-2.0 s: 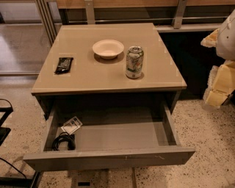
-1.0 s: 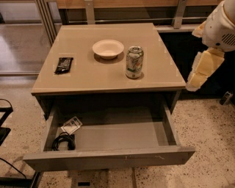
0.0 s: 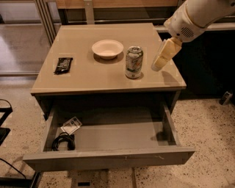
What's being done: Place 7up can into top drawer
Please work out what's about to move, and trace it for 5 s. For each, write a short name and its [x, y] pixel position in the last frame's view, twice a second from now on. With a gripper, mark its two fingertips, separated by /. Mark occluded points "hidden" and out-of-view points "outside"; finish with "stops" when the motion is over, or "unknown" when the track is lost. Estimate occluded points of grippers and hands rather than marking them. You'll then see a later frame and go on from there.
robot gripper: [155, 69]/[164, 25] [153, 70]/[163, 28] [150, 71]/[161, 31] [146, 71]/[158, 33] [142, 71]/[155, 36] [136, 71]/[149, 38] [130, 72]/[142, 40] [129, 70]/[138, 45] [128, 65]/[133, 53] [128, 66]/[133, 53] [130, 68]/[134, 55]

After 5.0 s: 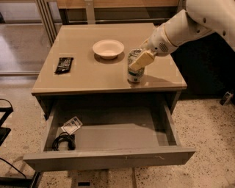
7up can: [136, 65] [137, 71] [137, 80] [133, 99] [127, 115] [127, 117] [128, 121] [127, 124] [127, 126] stops
robot gripper: [130, 68]/[134, 55] [130, 74]/[135, 60] [130, 84]/[135, 69] [125, 104]/[130, 88] [120, 120]/[125, 105] [121, 123]/[125, 108] [122, 127]/[126, 112] [121, 129]/[125, 115] [121, 131]/[125, 117] stops

